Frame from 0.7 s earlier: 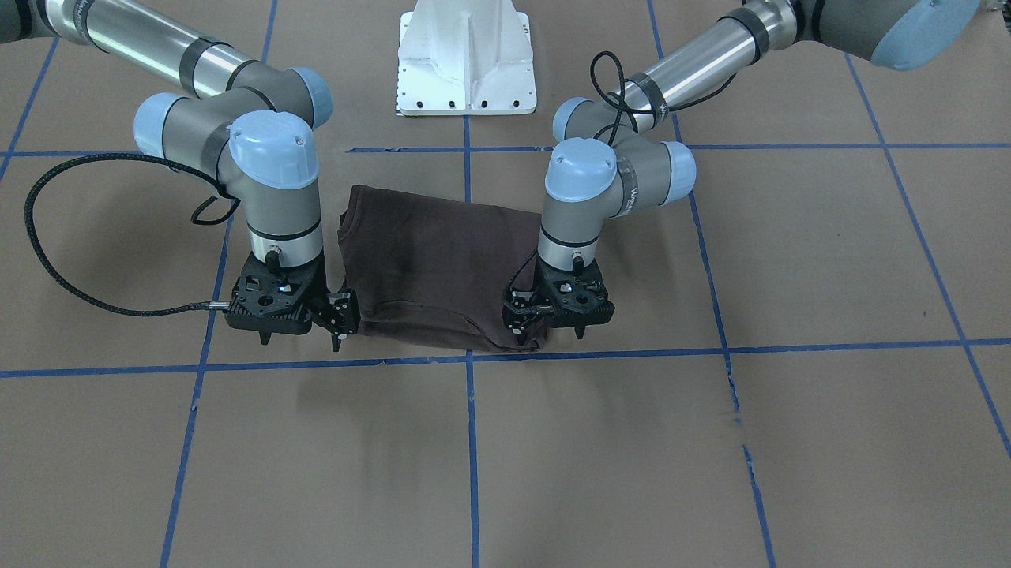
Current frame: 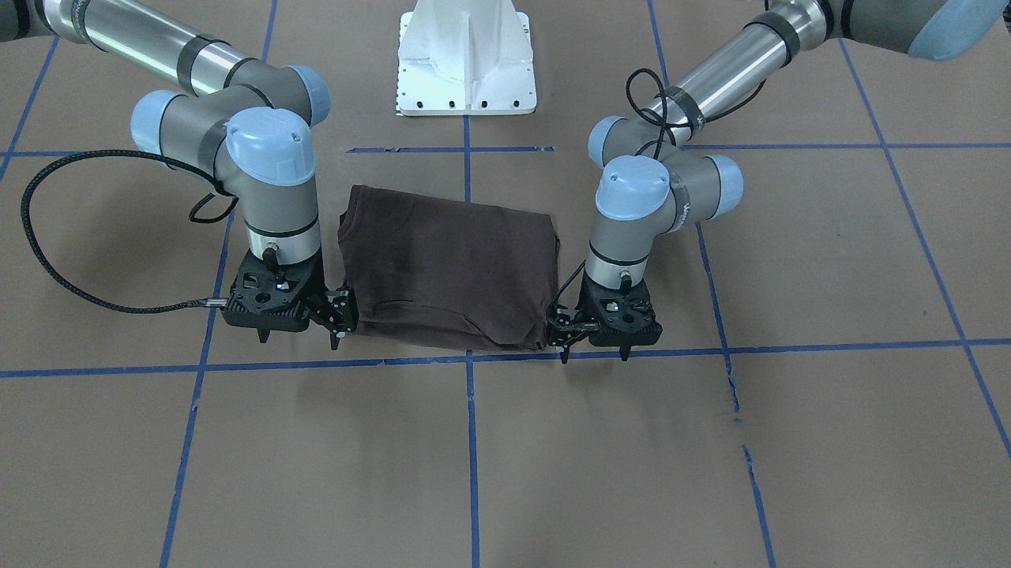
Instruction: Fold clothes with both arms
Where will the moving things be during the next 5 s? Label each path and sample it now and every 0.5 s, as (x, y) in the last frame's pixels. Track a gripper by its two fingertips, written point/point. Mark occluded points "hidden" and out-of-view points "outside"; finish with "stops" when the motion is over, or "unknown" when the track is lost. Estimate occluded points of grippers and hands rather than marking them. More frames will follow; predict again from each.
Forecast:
dark brown folded shirt: (447, 270) (447, 270) (447, 270) (447, 270) (447, 270) (447, 270) (452, 265) (472, 245) stops
robot's left gripper: (621, 357)/(566, 359) (611, 341)/(555, 338) (586, 289)/(533, 281) (563, 233)/(521, 227) (551, 223)/(521, 220) (550, 223)/(524, 221) (539, 214)/(538, 214) (547, 179)/(546, 178) (589, 182)/(554, 177) (739, 226)/(677, 213) (1003, 225)/(925, 211)
robot's right gripper: (334, 346)/(269, 340) (339, 340)/(274, 335) (345, 332)/(281, 329) (345, 332)/(280, 328) (344, 332)/(279, 328) (343, 331)/(278, 328) (343, 331)/(278, 328) (343, 331)/(278, 328) (336, 320)/(271, 319) (200, 309)/(126, 319) (0, 294)/outside

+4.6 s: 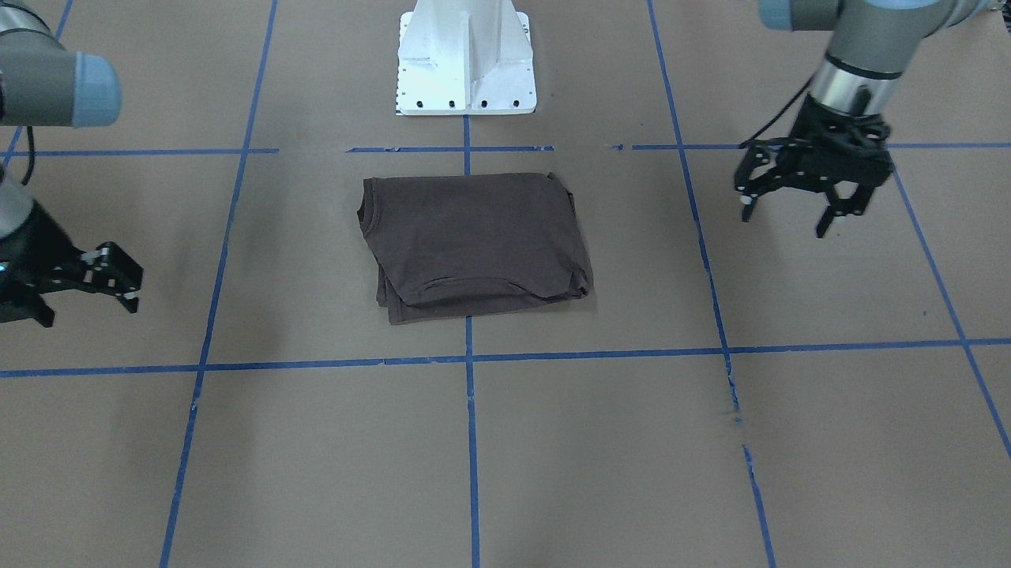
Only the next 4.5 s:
robot's left gripper: (811, 234)/(744, 220) outside/(978, 211) outside outside outside outside stops
robot's right gripper: (142, 309)/(65, 322) outside outside outside stops

